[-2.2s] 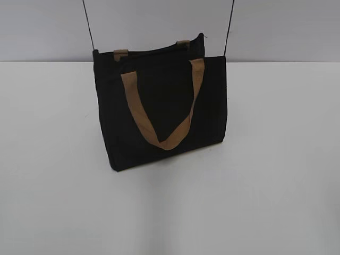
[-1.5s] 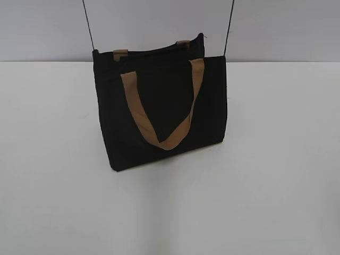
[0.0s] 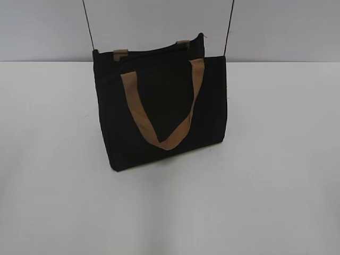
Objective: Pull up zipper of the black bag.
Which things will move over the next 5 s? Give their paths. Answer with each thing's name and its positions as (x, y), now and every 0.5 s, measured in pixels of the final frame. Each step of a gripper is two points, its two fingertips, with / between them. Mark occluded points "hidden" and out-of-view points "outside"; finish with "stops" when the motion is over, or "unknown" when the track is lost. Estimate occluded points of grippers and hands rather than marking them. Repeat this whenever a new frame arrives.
robot's left gripper: outside outside (28, 109)/(52, 113) (77, 132)/(95, 139) (97, 121)/(114, 129) (104, 121)/(114, 125) (105, 121)/(108, 121) (102, 120)/(110, 122) (110, 121)/(120, 124) (113, 115)/(115, 116) (112, 116)/(115, 117)

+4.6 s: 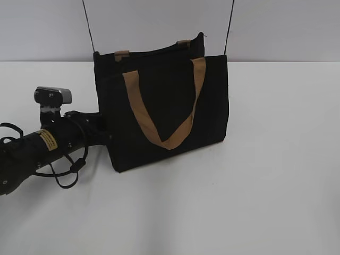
metal zipper pull with ring: hidden hidden hidden (89, 89) (85, 76) (87, 61) (96, 60) (95, 62) (97, 56) (98, 51) (98, 50)
robot's left gripper: (113, 115)/(115, 116) (112, 116)/(115, 117) (110, 118)/(113, 119) (108, 115)/(109, 115) (93, 91)/(93, 91) (69, 64)/(69, 65) (50, 38)/(51, 38) (50, 35)/(51, 35) (60, 36)/(61, 37) (58, 23)/(58, 23) (58, 24)/(58, 24)
robot's right gripper: outside outside outside outside outside outside outside (339, 133)/outside (277, 76)/(289, 64) (168, 72)/(182, 59) (120, 59)/(133, 46)

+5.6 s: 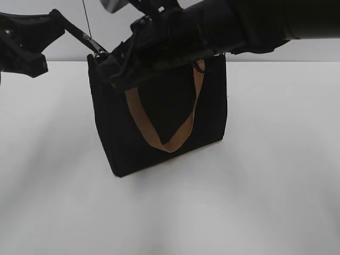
metal zipper pull with ring: (97, 48) (97, 47) (97, 46) (98, 44) (111, 48) (132, 51) (144, 52) (160, 49) (184, 44) (196, 41) (194, 47)
robot's left gripper: (58, 24)/(58, 24) (58, 24)/(58, 25) (57, 25)/(58, 25) (57, 25)/(58, 25) (57, 28)/(58, 29) (55, 37)/(56, 37) (50, 37)/(51, 37) stops
robot's right gripper: (102, 71)/(115, 58) (99, 71)/(111, 59) (103, 64)/(108, 60) (106, 59)/(106, 59) (126, 52)/(126, 52) (149, 57)/(149, 57) (160, 56)/(160, 56) (174, 51)/(174, 51) (196, 45)/(196, 45) (209, 41)/(209, 41) (208, 42)/(210, 42)

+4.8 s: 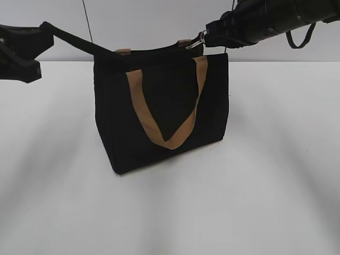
metal zipper pull with ring: (199, 41) (190, 53) stops
robot's left gripper: (47, 37)/(48, 37) (47, 37)/(48, 37) (27, 42)/(47, 49) (5, 68)/(33, 73) outside/(20, 94) outside outside outside outside stops
robot's right gripper: (209, 41)/(209, 41) (204, 43)/(213, 42) (204, 41)/(218, 37) (207, 32)/(223, 27) (212, 45)/(226, 38) (271, 63)/(289, 59) outside outside outside stops

